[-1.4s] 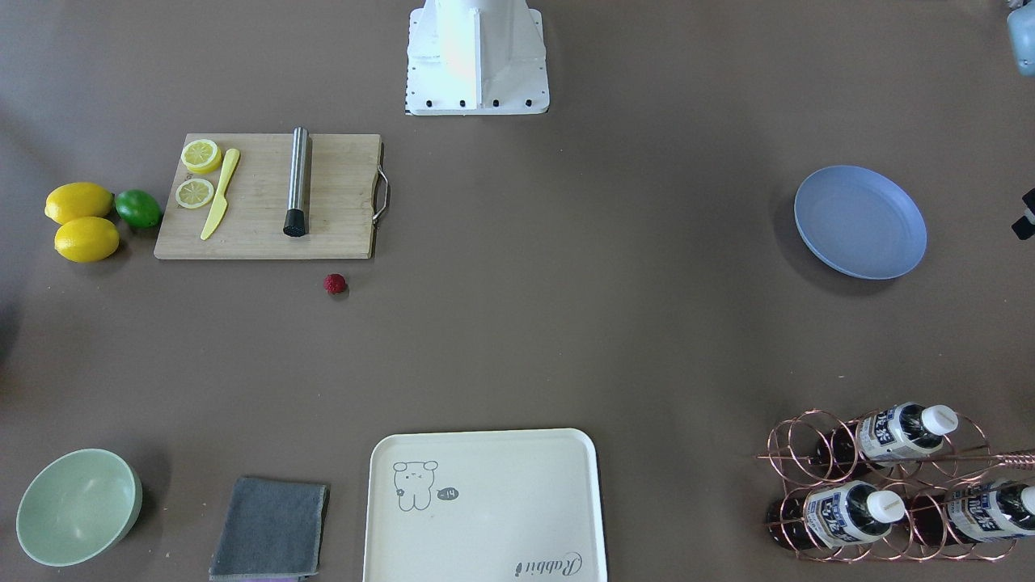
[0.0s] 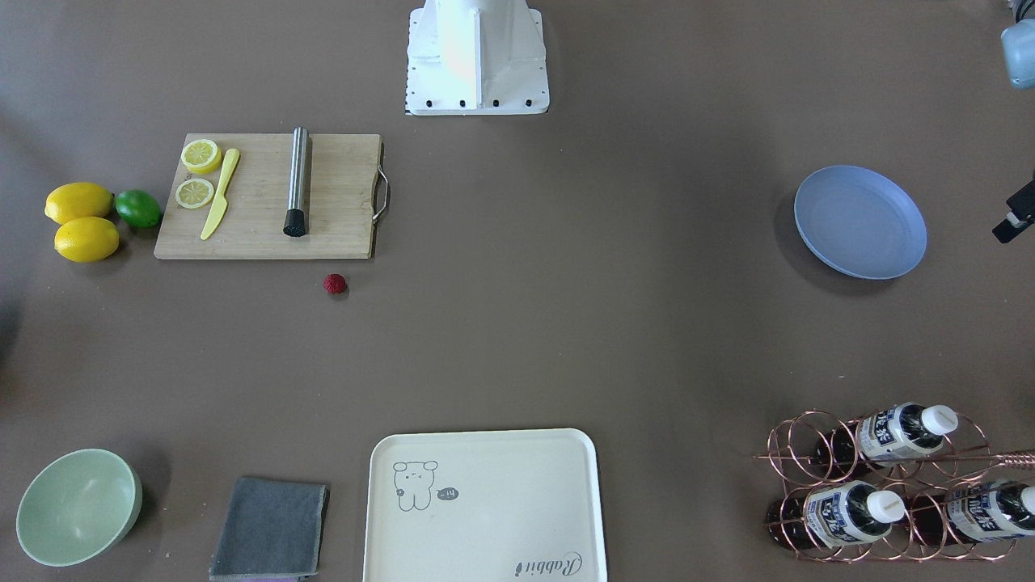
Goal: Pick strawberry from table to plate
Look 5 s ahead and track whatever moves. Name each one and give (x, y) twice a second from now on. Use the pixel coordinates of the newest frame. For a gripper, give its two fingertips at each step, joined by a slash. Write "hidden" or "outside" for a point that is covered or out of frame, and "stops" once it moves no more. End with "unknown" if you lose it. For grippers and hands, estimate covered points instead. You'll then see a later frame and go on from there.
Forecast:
blue plate: (860, 222) (860, 222) (860, 222) (860, 222) (860, 222) (860, 222) (860, 222) (860, 222) (860, 222) (860, 222) (826, 224)
robot's left gripper: outside/(1000, 239) outside/(995, 239) outside/(982, 226) outside/(998, 217) outside/(1002, 214) outside/(1001, 211) outside/(984, 235) (975, 257)/(926, 250) (941, 244)/(899, 236) (922, 237)/(900, 232) (901, 234)/(896, 233)

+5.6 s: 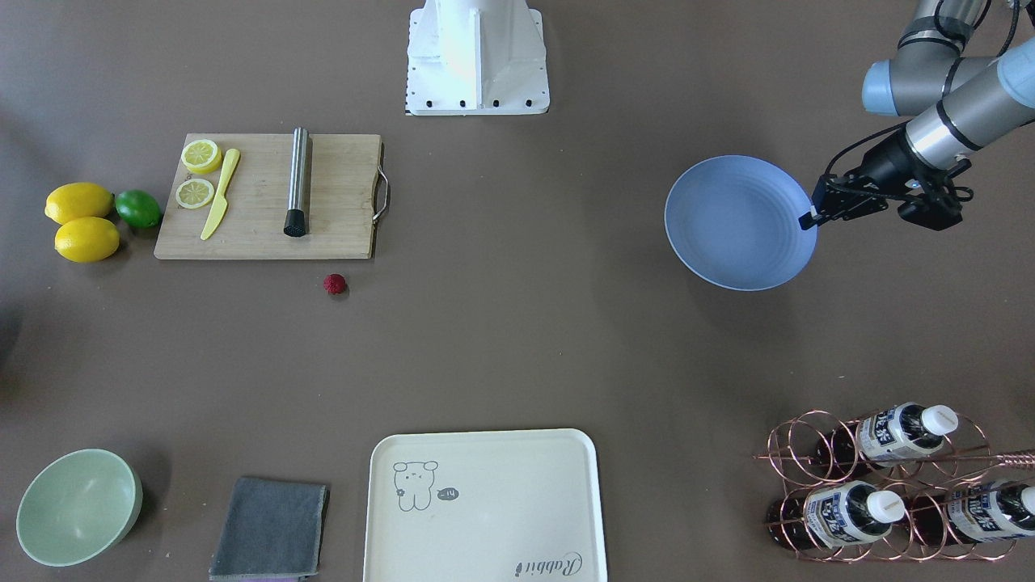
blue plate: (741, 223) (611, 218) (514, 218) (495, 227) (488, 233) stops
red strawberry: (335, 285) (335, 285) (335, 285) (335, 285) (335, 285) (335, 285) (335, 285) (361, 272) (388, 259) (415, 246) (441, 240)
robot's left gripper: (804, 226)/(801, 226) (679, 218)/(677, 217) (567, 211)/(564, 211) (550, 220)/(547, 220) (552, 226)/(549, 226) (563, 228)/(541, 229) (579, 225)/(533, 227) (581, 227)/(535, 228) (588, 228)/(541, 229) (653, 249)/(604, 248) (680, 253)/(631, 252)
robot's right gripper: outside outside (128, 271)/(70, 279) (244, 266)/(187, 273) (313, 259)/(257, 267) (340, 260)/(286, 268) (352, 277)/(303, 283) (345, 284)/(320, 287) (364, 281)/(344, 283) (432, 243)/(412, 244) (472, 233)/(454, 234)

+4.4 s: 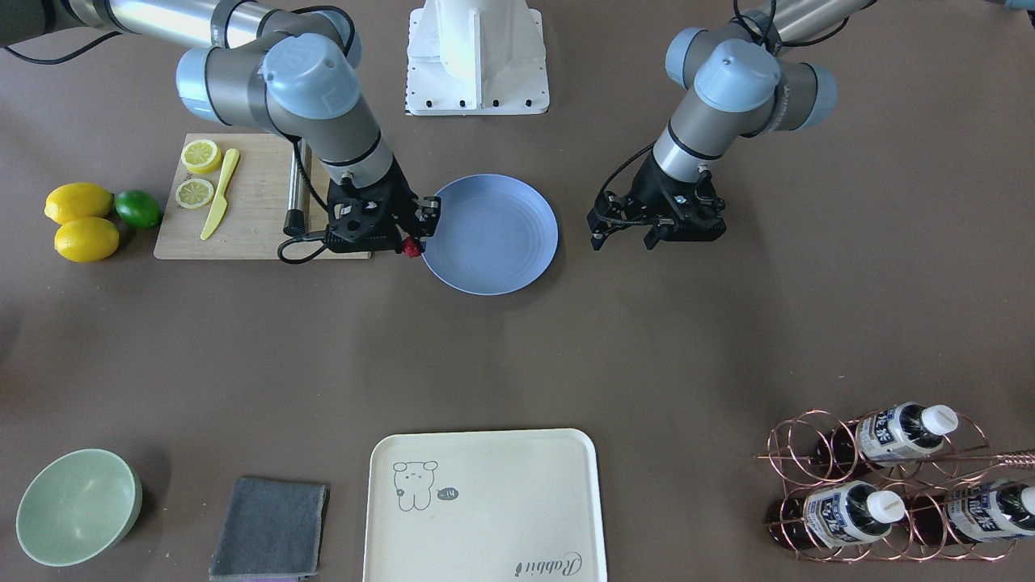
red strawberry: (411, 247) (437, 241) (464, 235) (480, 230) stops
robot's left gripper: (644, 246)/(595, 246) (679, 253)/(630, 252) (690, 246)/(640, 246) (699, 242)/(650, 243) (703, 242)/(654, 243) (702, 242)/(654, 243) (710, 242)/(661, 243) (833, 248)/(779, 246) (1025, 237)/(962, 227) outside outside
robot's right gripper: (421, 249)/(402, 250) (469, 232)/(450, 233) (486, 235)/(468, 235) (489, 231)/(472, 231) (490, 231)/(472, 231) (496, 233)/(469, 234) (489, 231)/(432, 232) (275, 265)/(210, 273) (8, 276)/outside outside outside

